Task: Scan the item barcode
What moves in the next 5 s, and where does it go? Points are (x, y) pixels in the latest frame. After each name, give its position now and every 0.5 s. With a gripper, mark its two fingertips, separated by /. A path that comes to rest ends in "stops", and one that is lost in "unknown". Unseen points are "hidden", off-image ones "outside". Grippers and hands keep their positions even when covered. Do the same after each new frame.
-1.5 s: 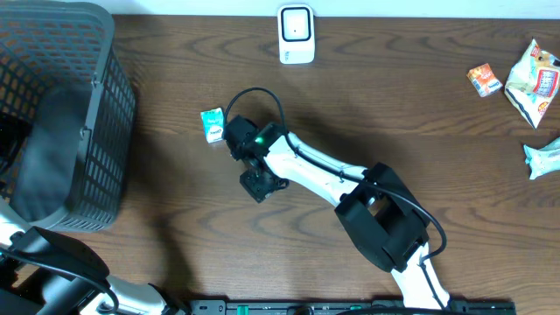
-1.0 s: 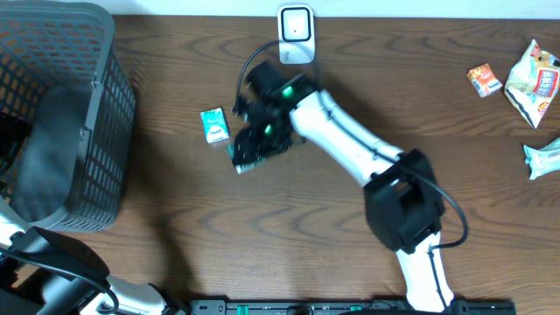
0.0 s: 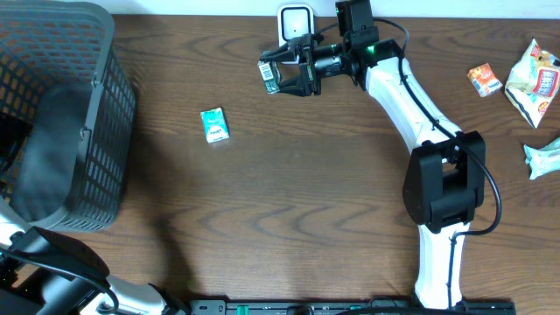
small dark green box: (270, 74) hidden hidden hidden hidden hidden (467, 91) hidden (469, 93) stops
robot's right gripper: (263, 62)/(269, 84) (263, 61)/(270, 82) (303, 37)/(322, 47) outside/(315, 5) (304, 10)/(323, 15) (368, 12)/(389, 18) (458, 60)/(498, 75) (374, 60)/(408, 73) (244, 81)/(271, 75) (215, 124)/(231, 117) (207, 135)/(228, 126)

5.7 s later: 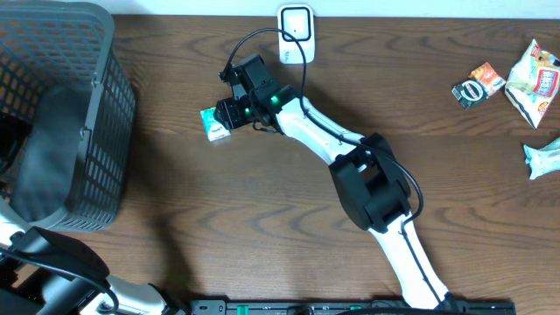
teal tissue pack: (214, 123) (227, 115) (260, 94) (289, 78) (295, 75) (292, 84) (286, 99) (300, 67) hidden hidden hidden
robot's right gripper: (215, 116)/(231, 110) (215, 127)/(215, 127) (272, 85)/(272, 85) (299, 74)/(299, 74) (298, 74)/(298, 74) (295, 76)/(295, 76) (290, 87)/(290, 87) (316, 71)/(316, 71) (296, 21)/(296, 21) (305, 4)/(305, 4) (308, 8)/(308, 8)

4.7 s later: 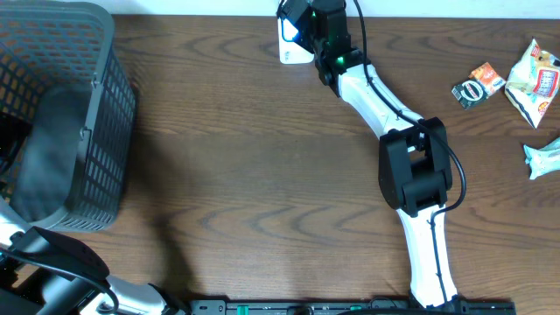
teal tissue pack: hidden hidden (477, 101) (494, 150) (491, 154) (494, 160) hidden hidden (504, 129) stops
robot's right gripper: (305, 7)/(305, 7) (322, 11)/(322, 11) (455, 65)/(455, 65) (478, 102)/(523, 100) (433, 133)/(470, 141) (461, 170)/(462, 171) (496, 175)/(496, 175) (500, 141)/(500, 141) (517, 105)/(517, 105) (489, 117)/(508, 123) (429, 189)/(477, 200)

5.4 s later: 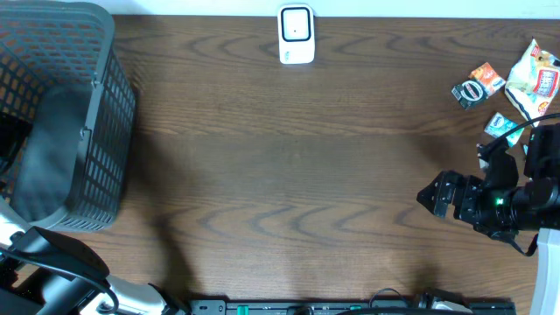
robot's right gripper: (421, 197)/(465, 216) (418, 185)/(461, 202) (390, 186)/(429, 183) (394, 180)/(440, 167) (397, 180)/(446, 170) (402, 181)/(451, 176) (396, 182)/(444, 175) stops

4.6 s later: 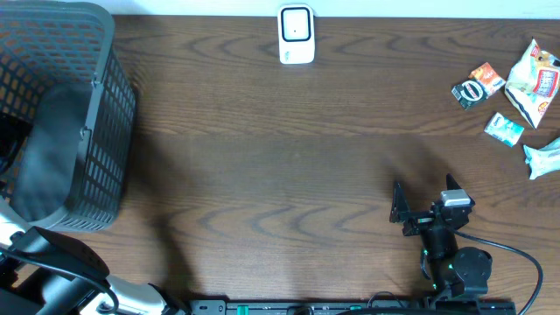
robot's left gripper: (1, 181)/(30, 139) (1, 181)/(30, 139) outside/(19, 135) (85, 127)/(138, 106) (93, 196)/(147, 177) (104, 208)/(156, 191) (143, 188)/(190, 187) (139, 172)/(187, 172) (134, 170)/(183, 169) (136, 180)/(183, 177) (133, 181)/(180, 176)

